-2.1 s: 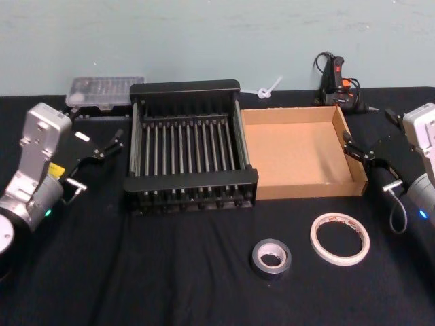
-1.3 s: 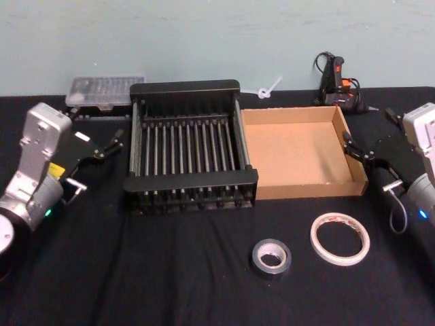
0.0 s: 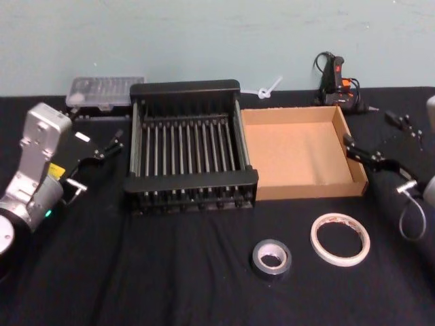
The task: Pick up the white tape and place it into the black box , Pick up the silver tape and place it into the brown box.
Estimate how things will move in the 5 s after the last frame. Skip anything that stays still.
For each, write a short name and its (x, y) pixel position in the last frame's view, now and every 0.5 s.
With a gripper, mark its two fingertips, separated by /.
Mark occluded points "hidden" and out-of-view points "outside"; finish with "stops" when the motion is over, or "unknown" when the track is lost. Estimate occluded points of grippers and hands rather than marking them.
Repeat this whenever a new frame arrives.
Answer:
white tape roll: (340, 239) (340, 239) (340, 239) (340, 239) (340, 239) (340, 239) (340, 239) (338, 240) (334, 242) (332, 243) (330, 244)
robot's right gripper: (345, 135)/(384, 115) (343, 172)/(380, 152) (338, 208)/(373, 189) (331, 226)/(364, 207) (326, 234)/(359, 215) (326, 236)/(358, 217) (326, 236)/(358, 217) (326, 235)/(357, 217) (333, 231)/(350, 221) (341, 228)/(345, 225) (341, 228)/(345, 225)

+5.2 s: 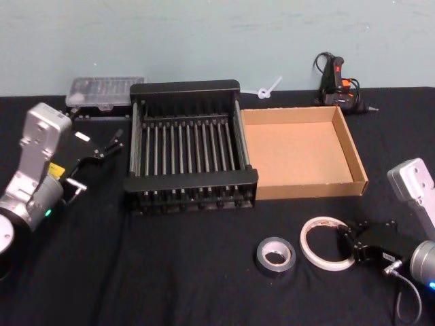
white tape roll: (330, 244) (321, 208) (313, 173) (291, 148) (261, 138) (232, 132) (213, 132) (214, 137) (212, 148) stops
robot's right gripper: (341, 227)/(345, 225) (344, 194)/(348, 192) (331, 153)/(335, 151) (305, 130)/(309, 127) (276, 117)/(280, 114) (242, 114)/(246, 111) (224, 114)/(228, 111) (225, 114)/(230, 110) (217, 120)/(235, 104) (212, 125)/(241, 99) (217, 124)/(246, 99)

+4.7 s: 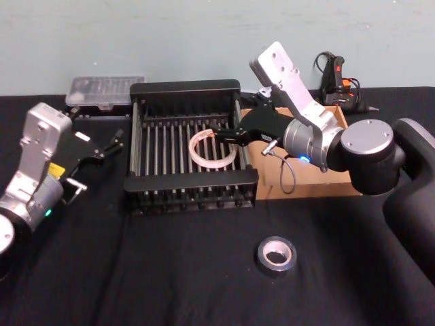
robot's right gripper: (212, 125)/(241, 99) (228, 125)/(258, 100) (269, 160)/(298, 131) (274, 222)/(298, 189) (273, 256)/(293, 222) (272, 256)/(292, 222) (270, 248)/(292, 216) (270, 235)/(293, 203) (267, 239)/(289, 207) (268, 245)/(290, 213) (268, 247)/(290, 215)

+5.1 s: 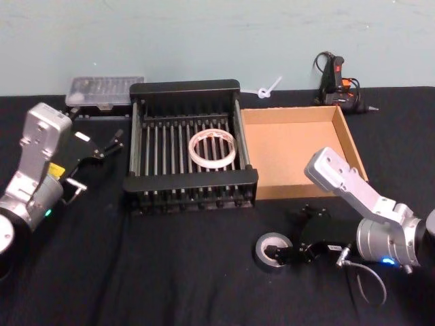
silver tape roll: (274, 253) (274, 253) (275, 252) (277, 248) (279, 241) (286, 212) (294, 186) (302, 161) (308, 142) (307, 153) (307, 158)
robot's right gripper: (268, 247)/(290, 215) (269, 247)/(290, 215) (272, 241)/(286, 220) (278, 234)/(283, 227) (279, 233)/(282, 228) (292, 189)/(296, 185) (313, 136)/(318, 132) (315, 129)/(320, 126) (315, 129)/(320, 126) (308, 132)/(324, 123) (301, 136)/(332, 120)

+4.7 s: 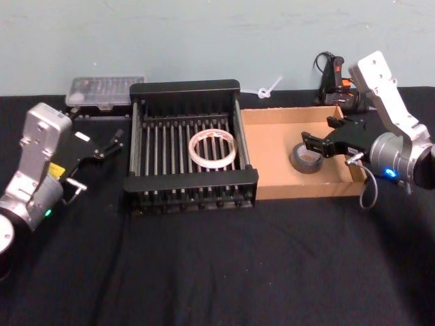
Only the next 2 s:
robot's right gripper: (305, 134)/(327, 122) (300, 137)/(332, 119) (312, 116)/(349, 100) (316, 136)/(355, 117) (319, 140)/(358, 121)

